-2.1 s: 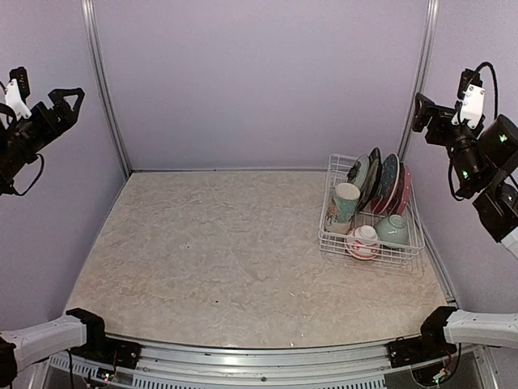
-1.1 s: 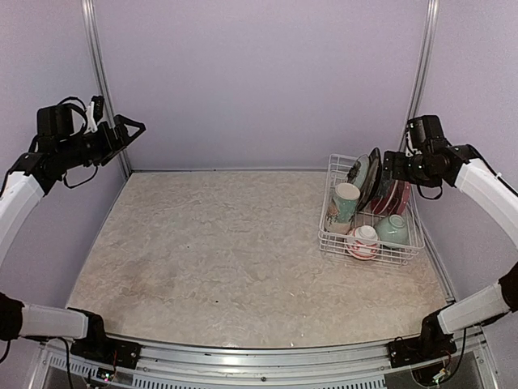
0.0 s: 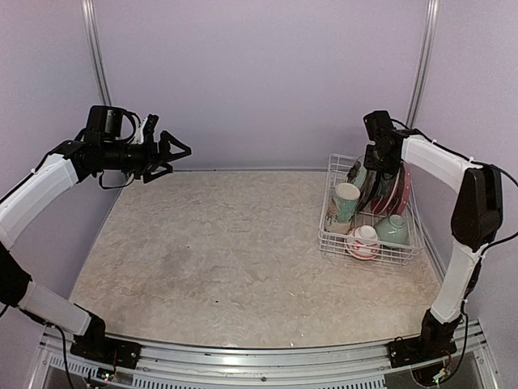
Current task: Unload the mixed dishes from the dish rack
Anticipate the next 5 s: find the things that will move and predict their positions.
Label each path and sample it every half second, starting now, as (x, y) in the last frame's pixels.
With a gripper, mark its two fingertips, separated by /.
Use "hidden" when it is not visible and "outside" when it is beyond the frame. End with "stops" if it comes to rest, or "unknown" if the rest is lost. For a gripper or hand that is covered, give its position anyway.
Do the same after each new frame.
cream plate with dark striped rim: (370, 180) (370, 180) (370, 180) (372, 176) (383, 160) (381, 148) (326, 159) (270, 169) (237, 174) (230, 179) (220, 190)
robot's left gripper: (172, 168)/(190, 152) (171, 167)/(189, 151) (171, 168)/(189, 151) (170, 168)/(189, 151) (172, 170)/(191, 153) (176, 172)/(195, 155) (185, 177)/(200, 155) (199, 183)/(204, 162) (205, 187)/(207, 176) (205, 189)/(206, 185) (193, 197)/(193, 196)
robot's right gripper: (374, 164)/(387, 167) (378, 167)/(380, 168) (379, 167)/(381, 167) (380, 165)/(381, 165) (397, 141)/(398, 141) (412, 132)/(413, 132) (342, 154)/(343, 155) (280, 169)/(281, 170) (262, 173)/(262, 174) (258, 175)/(261, 179) (261, 174)/(273, 184)

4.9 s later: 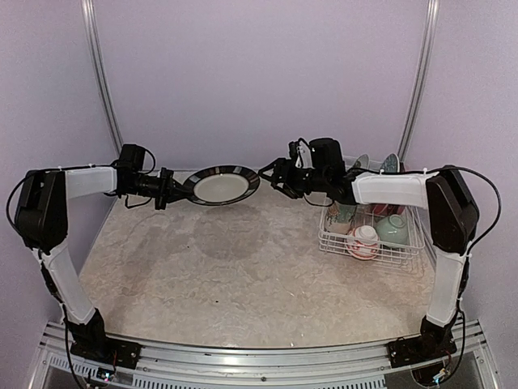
cream plate with dark striped rim: (221, 186) (217, 210) (215, 212) (214, 214) stops
red plate with teal flower: (386, 185) (386, 185) (386, 185) (386, 185) (386, 185) (386, 185) (386, 185) (385, 185) (385, 184) (387, 181) (392, 173)
robot's left gripper: (193, 194)/(193, 193) (191, 214)/(191, 213) (190, 216)/(190, 215) (182, 221)/(189, 209) (175, 212)/(185, 192) (174, 194)/(186, 172) (181, 192)/(200, 177) stops
robot's right gripper: (260, 173)/(272, 184) (275, 171)/(297, 179) (298, 177)/(328, 180) (315, 180)/(347, 179) (346, 178)/(378, 178) (385, 164)/(406, 168) (393, 173)/(405, 175) (396, 175)/(399, 175) (397, 173)/(398, 173) (395, 164)/(397, 164) (398, 155)/(399, 154)

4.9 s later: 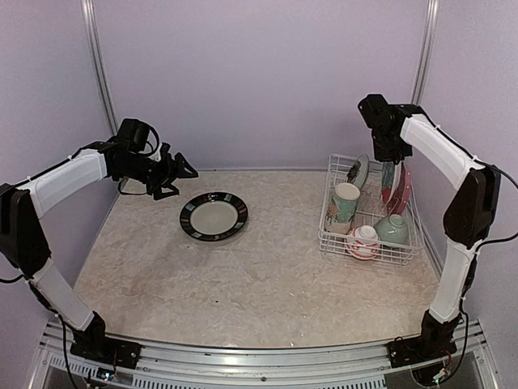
red plate with teal flower: (391, 173) (402, 169) (376, 159) (331, 159) (269, 178) (243, 172) (237, 175) (220, 184) (209, 199) (210, 206) (213, 208)
robot's left gripper: (178, 191)/(196, 175) (179, 192)/(198, 174) (197, 185)/(209, 163) (207, 183)/(212, 160) (212, 190)/(216, 168) (210, 195)/(216, 180) (212, 187)/(212, 186) (199, 195)/(200, 193) (187, 206)/(188, 204) (191, 216)/(192, 214) (193, 216)/(195, 213)
robot's right gripper: (397, 155)/(398, 155) (419, 151)/(420, 151) (416, 159)/(417, 160) (356, 156)/(357, 157) (294, 179)/(295, 180) (270, 169)/(271, 170) (265, 174)/(265, 175) (261, 169)/(271, 183) (272, 163)/(292, 179) (289, 155)/(312, 167) (293, 155)/(317, 167)

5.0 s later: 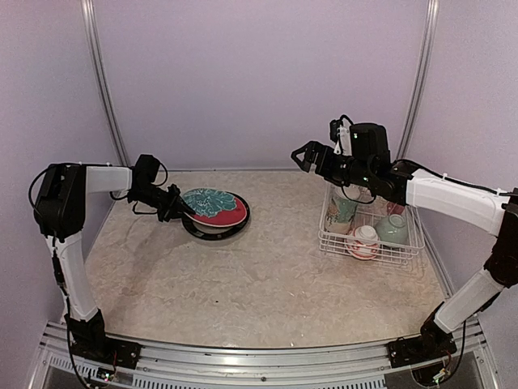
robot's left gripper: (193, 216)/(195, 213) (187, 223)/(195, 213) (182, 225)/(194, 212) (183, 227)/(195, 214) (185, 225)/(203, 212) (177, 226)/(201, 213) (169, 193)/(196, 178) (161, 180)/(187, 164) (163, 180)/(187, 162) (161, 179)/(183, 159) (161, 177)/(182, 156)
robot's right gripper: (293, 155)/(317, 167) (293, 156)/(317, 168) (293, 156)/(317, 169) (294, 158)/(318, 170) (294, 158)/(318, 170) (301, 157)/(326, 169) (323, 164)/(354, 172) (353, 159)/(384, 162) (361, 164)/(380, 165) (369, 170)/(376, 170) (368, 168)/(369, 168)

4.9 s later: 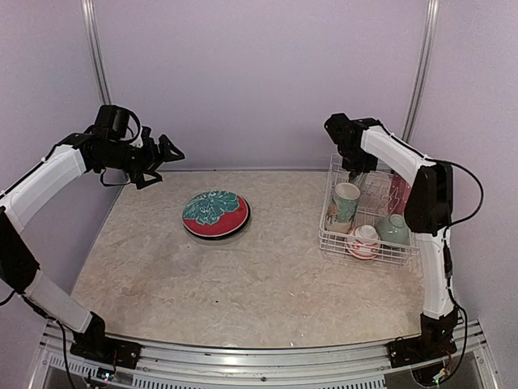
pale green plate with dark flower: (355, 178) (355, 177) (360, 172) (382, 165) (389, 158) (365, 157) (311, 162) (266, 171) (243, 175) (235, 181) (223, 191)
robot's left gripper: (161, 177)/(183, 156) (161, 178)/(182, 157) (161, 178)/(183, 157) (164, 180)/(185, 159) (168, 183)/(190, 164) (171, 185)/(193, 165) (189, 181)/(204, 158) (209, 193)/(215, 169) (208, 193)/(213, 178) (209, 191)/(210, 189) (201, 198)/(202, 197)
robot's right gripper: (368, 168)/(369, 168) (367, 166)/(368, 166) (371, 157)/(372, 157) (392, 143)/(393, 143) (408, 149)/(409, 149) (405, 131)/(406, 132) (350, 150)/(350, 151) (288, 173)/(289, 173) (271, 167)/(271, 167) (261, 174)/(262, 174) (258, 173)/(270, 183)

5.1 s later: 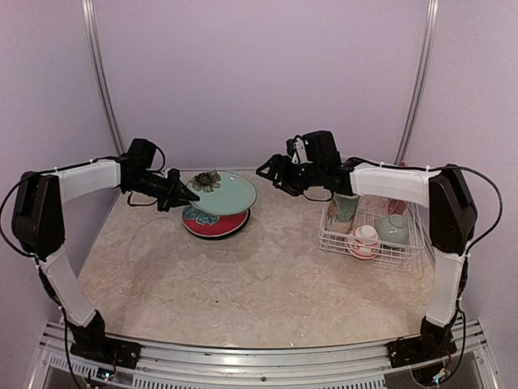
pale green plate with dark flower: (220, 193) (206, 205) (212, 210) stops
robot's left gripper: (197, 201)/(197, 199) (185, 211)/(185, 210) (191, 216)/(192, 214) (193, 218)/(197, 213) (187, 223)/(198, 211) (182, 224)/(199, 209) (175, 234)/(199, 218) (172, 199)/(197, 182) (166, 180)/(189, 162) (175, 157)/(195, 138) (173, 163)/(194, 147)
robot's right gripper: (258, 172)/(273, 184) (271, 163)/(295, 175) (288, 162)/(315, 171) (304, 163)/(334, 174) (332, 147)/(362, 159) (331, 169)/(362, 174) (337, 179)/(370, 175) (366, 161)/(397, 159) (387, 153)/(417, 153) (400, 187)/(422, 185) (403, 180)/(416, 179)

